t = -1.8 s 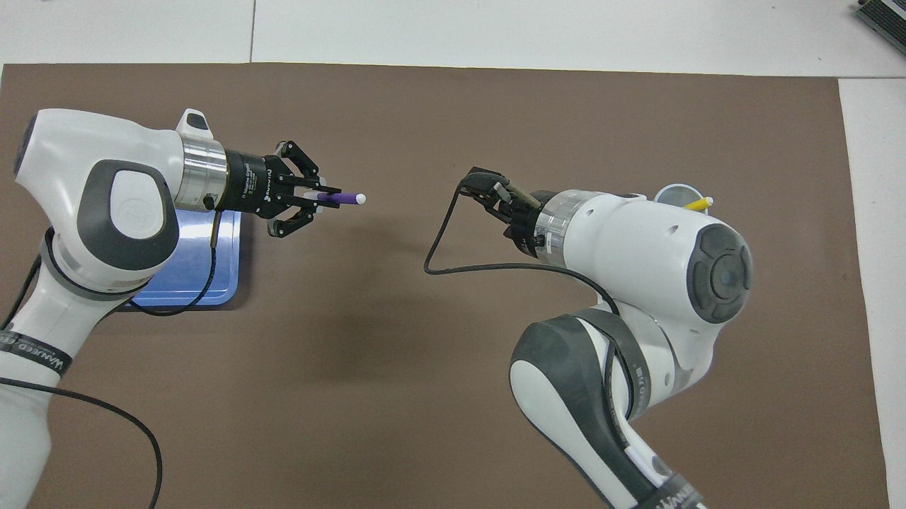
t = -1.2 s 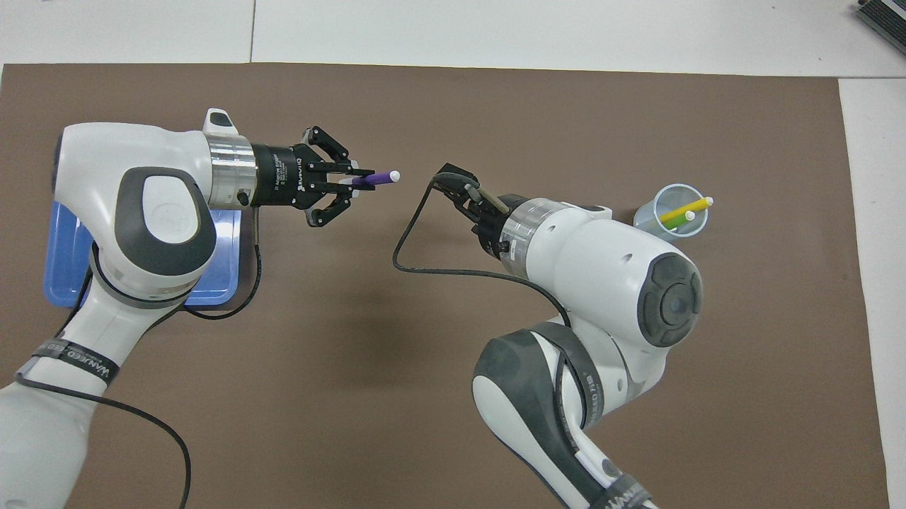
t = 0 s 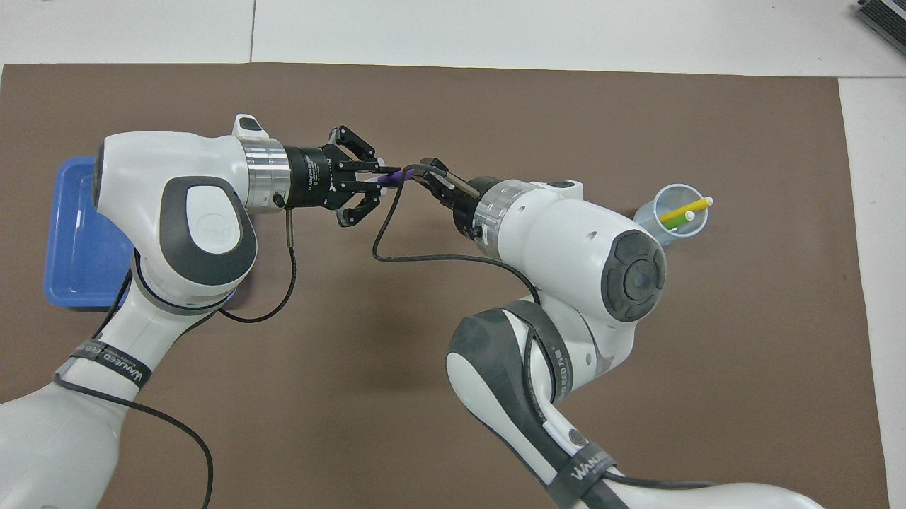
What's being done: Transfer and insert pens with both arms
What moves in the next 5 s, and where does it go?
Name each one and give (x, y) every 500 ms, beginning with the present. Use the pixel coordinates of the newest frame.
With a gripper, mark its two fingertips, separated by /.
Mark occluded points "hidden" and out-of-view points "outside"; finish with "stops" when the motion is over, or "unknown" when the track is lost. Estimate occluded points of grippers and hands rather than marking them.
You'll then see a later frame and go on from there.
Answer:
purple pen: (392, 177) (394, 177) (394, 177) (394, 177) (394, 178) (429, 183) (518, 191) (599, 195) (660, 194) (693, 193) (705, 191)
robot's left gripper: (394, 169)/(395, 180) (394, 169)/(395, 180) (395, 169)/(395, 180) (394, 169)/(395, 180) (393, 170)/(395, 181) (375, 151)/(378, 208) (310, 177)/(292, 229) (251, 183)/(213, 222) (158, 198)/(99, 213) (46, 255)/outside (83, 264)/(4, 251)
robot's right gripper: (444, 196)/(417, 173) (437, 179)/(412, 159) (430, 173)/(410, 158) (420, 171)/(410, 165) (419, 172)/(410, 165) (437, 175)/(428, 170) (540, 173)/(529, 172) (622, 170)/(611, 172) (668, 172)/(657, 176) (733, 165)/(723, 171) (728, 163)/(718, 169)

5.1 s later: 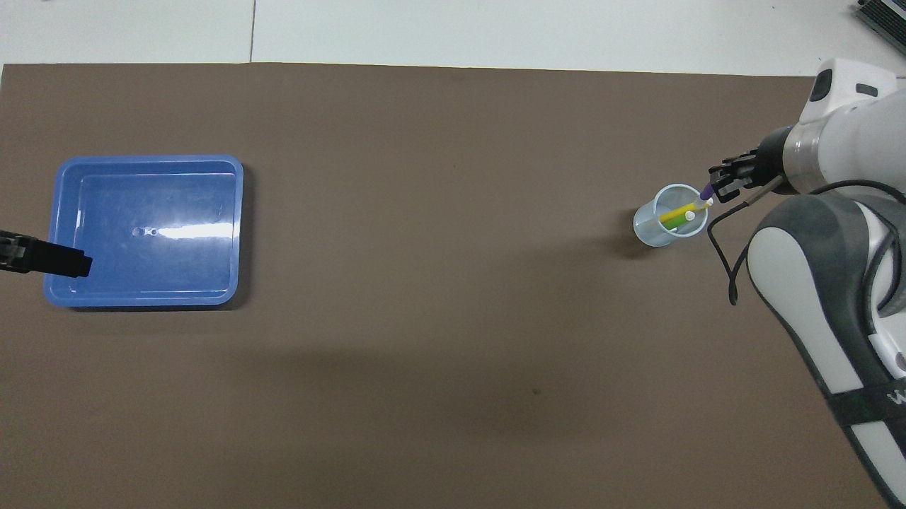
purple pen: (708, 191) (698, 200) (686, 212) (666, 218) stops
robot's right gripper: (725, 166)/(715, 173) (712, 179)/(702, 185) (710, 187)/(701, 193) (726, 180)/(693, 200) (741, 173)/(689, 206) (760, 174)/(706, 205) (792, 194)/(736, 225) (823, 237)/(759, 259) (844, 285)/(769, 291) (864, 289)/(785, 292) (870, 286)/(789, 286)

